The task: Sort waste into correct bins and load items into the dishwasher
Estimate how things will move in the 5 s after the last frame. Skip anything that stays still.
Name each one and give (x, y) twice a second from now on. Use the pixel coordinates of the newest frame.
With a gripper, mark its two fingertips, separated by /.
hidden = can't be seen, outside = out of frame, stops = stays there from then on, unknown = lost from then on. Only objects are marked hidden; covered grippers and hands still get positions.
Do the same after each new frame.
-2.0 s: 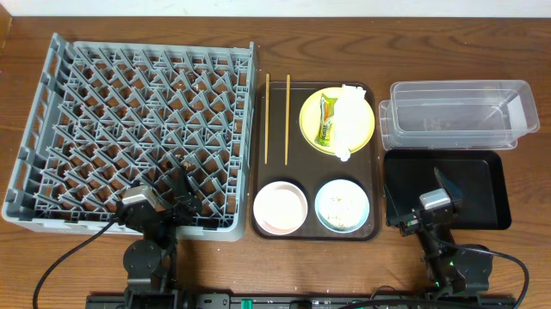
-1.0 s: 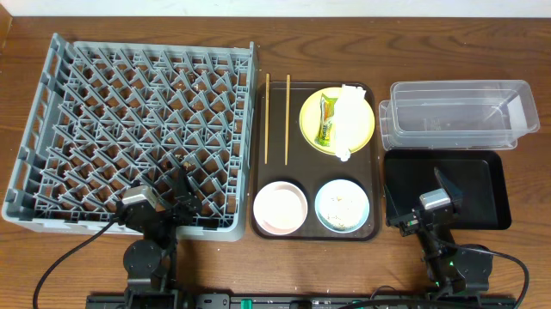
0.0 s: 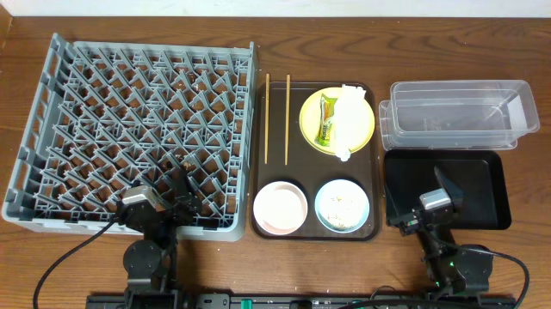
white paper napkin: (348, 121) (348, 121) (348, 121) (348, 121) (349, 118) (352, 105) (356, 91) (385, 98) (432, 117) hidden (442, 119)
robot's left gripper: (140, 183)/(181, 171) (146, 172)/(189, 166) (145, 123)/(192, 112) (157, 120)/(203, 112) (163, 127)/(208, 120) stops
robot's right gripper: (385, 184)/(433, 169) (381, 183)/(429, 163) (380, 137)/(424, 118) (376, 73)/(416, 58) (336, 108)/(362, 105) (342, 125)/(360, 126) (352, 115)/(352, 115) (429, 86)/(429, 86) (432, 68)/(450, 80) (322, 101)/(343, 101) (322, 127)/(325, 127)

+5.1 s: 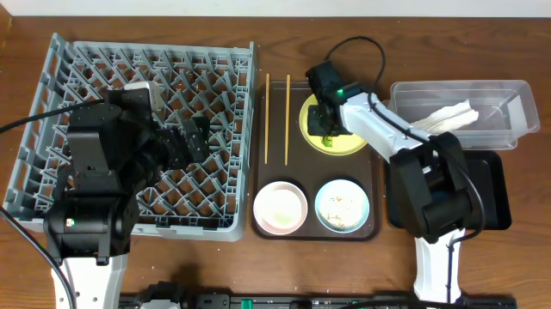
green and yellow snack wrapper: (326, 120) (418, 99) (431, 114) (426, 119) hidden hidden (426, 119) hidden (426, 119) hidden hidden
white cup: (281, 209) (281, 209) (281, 209) (281, 209) (281, 209) (281, 209) (281, 209) (293, 165) (299, 128) (287, 128) (273, 134)
robot's left gripper: (160, 127)/(206, 120) (160, 127)/(206, 120) (160, 126)/(206, 120) (164, 133)/(209, 126) (172, 146)/(217, 142) (173, 147)/(218, 145) (173, 149)/(218, 146) (179, 144)/(223, 142) (234, 120)/(259, 127) (264, 138)/(279, 150) (267, 138)/(282, 151)
robot's right gripper: (326, 127)/(326, 127) (418, 87)/(418, 87) (433, 108)/(444, 120) (391, 81)/(411, 86) (323, 126)/(341, 122) (304, 180)/(320, 172) (291, 200)/(296, 197) (307, 170)/(307, 170) (320, 102)/(320, 102) (291, 115)/(291, 115) (286, 118)/(286, 118)

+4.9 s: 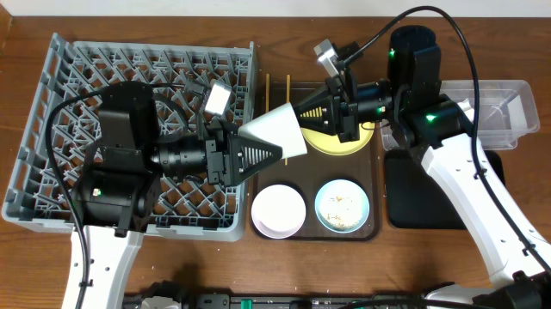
white cup: (274, 134) (272, 132) (265, 119) hidden hidden hidden hidden (118, 203) (120, 204) (119, 203) hidden
robot's left gripper: (268, 140)/(281, 151) (267, 132)/(280, 145) (247, 124)/(265, 131) (167, 174)/(196, 163) (125, 203)/(155, 185) (96, 206)/(122, 181) (99, 207)/(123, 182) (95, 212)/(124, 180) (116, 184)/(147, 156) (164, 164)/(204, 158) (164, 166)/(205, 159)
robot's right gripper: (286, 118)/(286, 118) (286, 118)/(286, 118) (287, 117)/(291, 107) (313, 134)/(331, 129) (317, 143)/(338, 138) (318, 143)/(338, 138) (319, 146)/(340, 141) (322, 149)/(344, 143) (326, 152)/(345, 150) (310, 199)/(328, 198) (320, 199)/(328, 200)

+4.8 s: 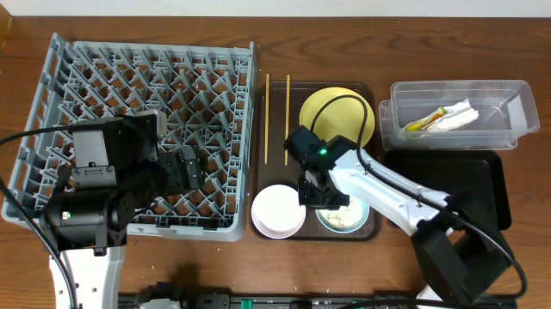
light blue bowl: (342, 206) (358, 196) (360, 196) (367, 180) (401, 179) (421, 173) (427, 167) (436, 171) (436, 167) (412, 174) (386, 184)
rice and food scraps: (342, 208) (358, 198) (360, 198) (368, 183) (405, 190) (423, 195) stops
robot's right gripper: (314, 204)/(323, 204) (331, 193)/(333, 194) (334, 195)/(334, 195) (345, 174)/(345, 174) (400, 169)/(400, 169) (421, 165)/(421, 165) (425, 162)/(425, 162) (434, 166)/(434, 166) (435, 164)/(435, 164) (396, 172)/(396, 172) (334, 201)/(334, 201)

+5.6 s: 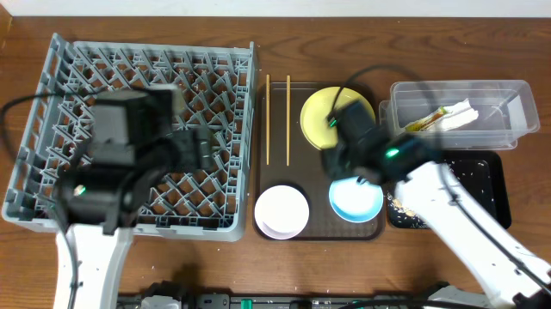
wooden chopstick: (288, 120) (288, 120) (288, 120) (286, 120) (260, 120) (238, 122) (237, 134) (236, 141) hidden hidden hidden
robot's left gripper: (177, 136)/(218, 136) (254, 97)/(285, 102) (276, 110)/(293, 113) (283, 119)/(288, 120) (280, 115)/(282, 115) (233, 119)/(236, 119) (230, 125)/(239, 126) (247, 95)/(268, 96) (267, 110)/(284, 113) (266, 117)/(277, 119) (274, 122)/(276, 123)
robot's right gripper: (328, 155)/(351, 151) (374, 119)/(400, 129) (372, 124)/(398, 133) stops

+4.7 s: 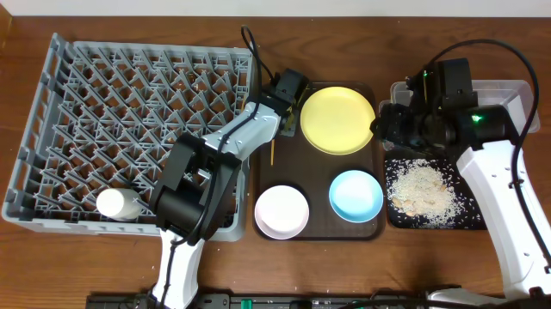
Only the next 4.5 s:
wooden chopstick: (275, 120) (269, 119) (251, 124) (234, 133) (235, 141) hidden hidden hidden (235, 141) (235, 141)
robot's left gripper: (272, 119)/(275, 120) (271, 121)/(273, 121) (233, 118)/(235, 119) (227, 126)/(236, 127) (226, 124)/(245, 124) (269, 143)/(291, 148) (267, 143)/(292, 148) (301, 152)/(330, 164) (323, 179)/(344, 189) (334, 192)/(335, 193)
robot's right gripper: (372, 126)/(397, 134) (373, 126)/(397, 134) (374, 126)/(398, 134) (374, 126)/(398, 134) (374, 129)/(399, 137) (375, 135)/(399, 141) (351, 156)/(375, 157) (452, 130)/(488, 160) (463, 133)/(499, 167) (463, 133)/(499, 167)

